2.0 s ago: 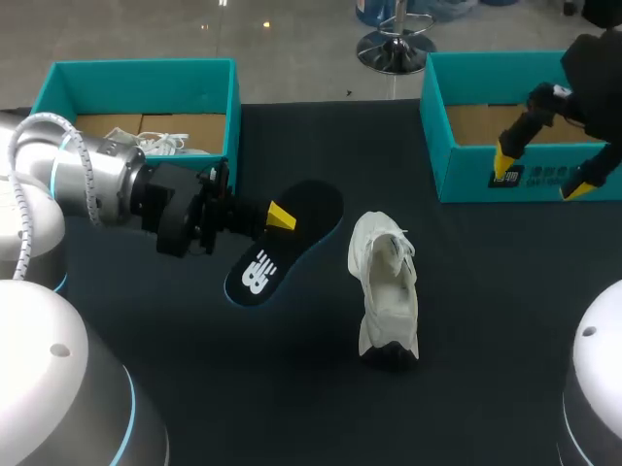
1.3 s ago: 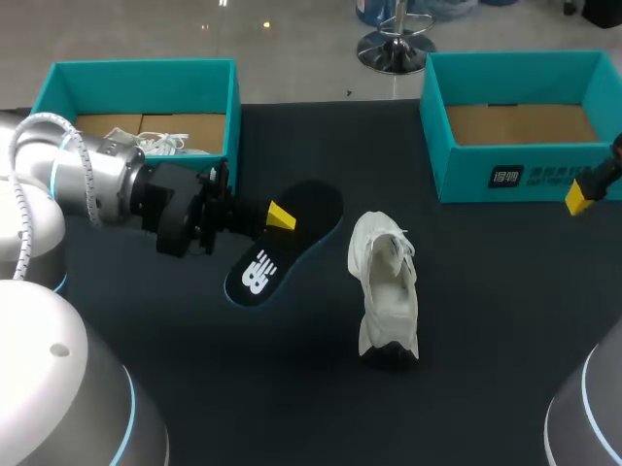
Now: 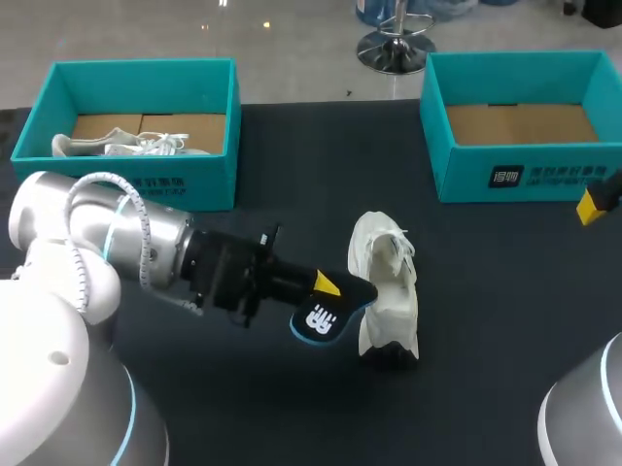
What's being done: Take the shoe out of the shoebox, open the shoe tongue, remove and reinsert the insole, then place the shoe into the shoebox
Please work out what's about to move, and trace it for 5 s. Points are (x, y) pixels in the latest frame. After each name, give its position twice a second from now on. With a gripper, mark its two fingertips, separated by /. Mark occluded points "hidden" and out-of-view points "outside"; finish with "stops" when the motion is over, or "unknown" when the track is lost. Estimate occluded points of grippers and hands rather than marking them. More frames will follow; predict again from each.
black insole with white logo: (334, 306) (348, 310) (363, 311) (374, 312) (383, 312) (381, 307) (376, 299) (377, 293) (382, 293) (382, 291) (381, 287)
robot's left gripper: (336, 295)/(335, 299) (353, 301)/(351, 305) (367, 303)/(366, 306) (376, 302)/(374, 305) (386, 303)/(385, 307) (383, 299)/(381, 302) (379, 291)/(378, 294) (385, 282)/(379, 295) (383, 273)/(370, 301) (381, 291)/(379, 296) (379, 289)/(378, 291)

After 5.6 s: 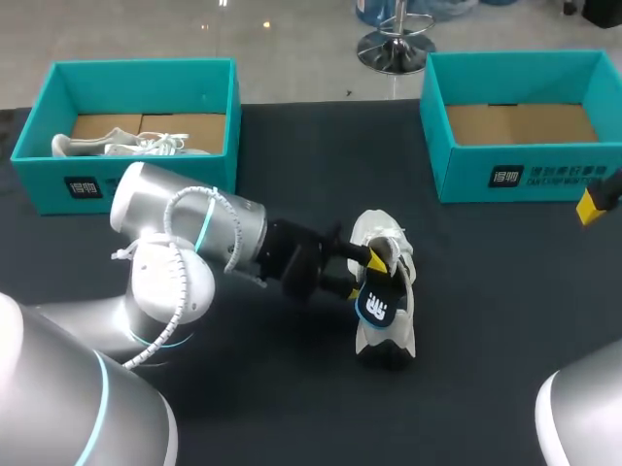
black insole with white logo: (380, 283) (382, 283) (381, 280) (379, 276) (380, 275) (382, 274) stops
robot's left gripper: (383, 272)/(372, 291) (379, 273)/(367, 294) (378, 285)/(377, 287) (372, 281)/(370, 284) (379, 268)/(360, 294) (379, 285)/(372, 296) (380, 285)/(378, 287) (382, 288)/(379, 292) (390, 266)/(368, 299) (388, 287)/(379, 300) (385, 287)/(383, 290)

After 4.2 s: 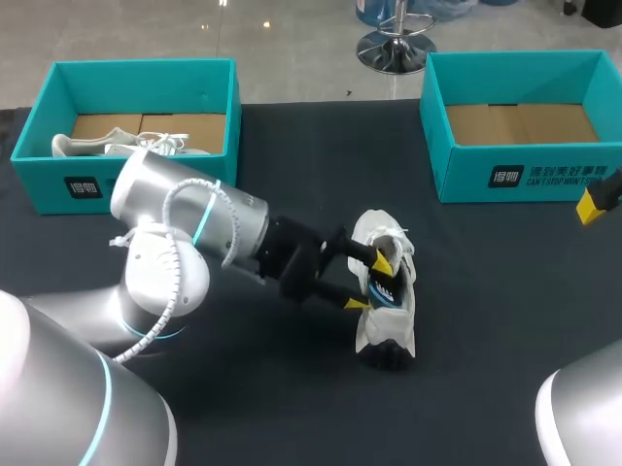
robot's left gripper: (390, 273)/(369, 303) (385, 293)/(383, 296) (386, 281)/(384, 284) (388, 298)/(386, 300) (392, 280)/(371, 305) (369, 289)/(325, 315) (375, 282)/(328, 297) (365, 294)/(356, 296) (373, 305)/(372, 305) (377, 295)/(377, 295) (378, 308)/(377, 308)

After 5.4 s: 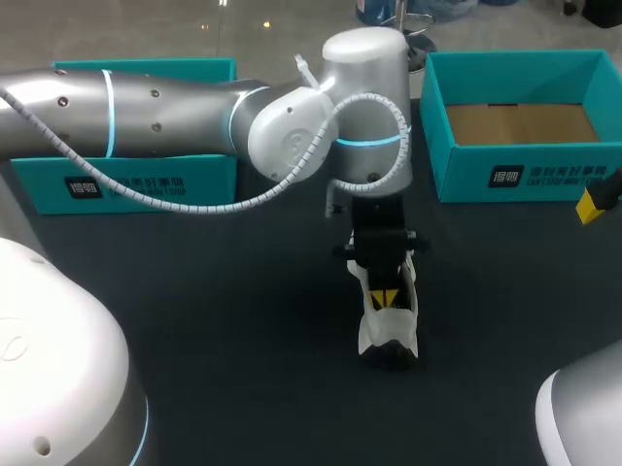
robot's left gripper: (386, 304)/(385, 304) (383, 322)/(382, 322) (390, 329)/(389, 329) (383, 329)/(382, 329) (386, 305)/(385, 305) (387, 290)/(382, 290) (402, 299)/(374, 300) (413, 292)/(362, 298) (409, 276)/(356, 278) (394, 239)/(356, 240) (373, 268)/(371, 268)

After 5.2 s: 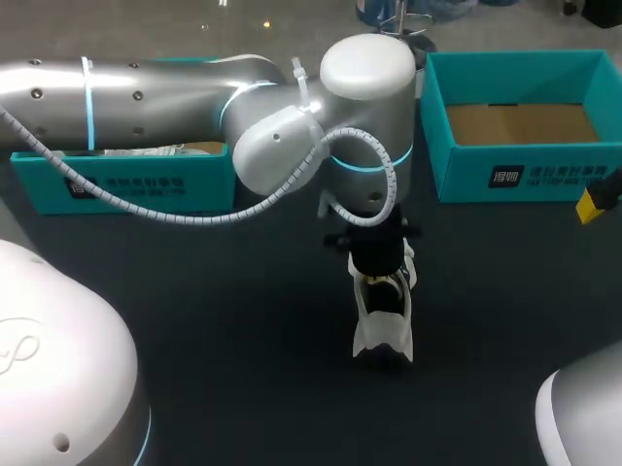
white sneaker with black heel: (383, 290) (383, 290) (383, 290) (383, 290) (383, 290) (383, 290) (383, 290) (383, 290) (383, 287) (373, 246) (365, 210)
robot's left gripper: (374, 277)/(373, 277) (359, 273)/(354, 276) (376, 264)/(337, 284) (363, 270)/(334, 310) (352, 275)/(350, 321) (374, 296)/(371, 344) (383, 311)/(384, 357) (385, 316)/(385, 361) (384, 333)/(384, 348) (380, 321)/(379, 326) (360, 276)/(358, 282)

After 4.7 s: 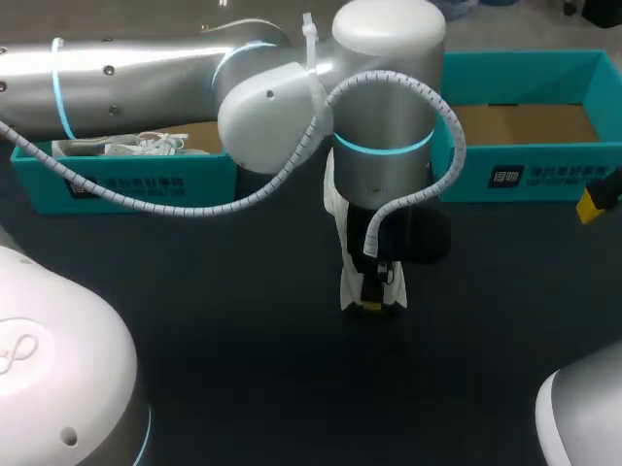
white sneaker with black heel: (368, 229) (363, 199) (361, 201) (336, 178) (274, 85) (169, 46) (110, 46) (98, 53) (97, 54) (99, 60) (102, 66)
robot's left gripper: (372, 303)/(372, 308) (356, 269)/(354, 274) (354, 270)/(352, 276) (339, 246)/(338, 251) (259, 140)/(257, 144) (149, 87)/(147, 90) (94, 76)/(92, 78) (83, 79)/(81, 81) (84, 78)/(82, 80) (75, 79)/(72, 81) (31, 77)/(25, 78)

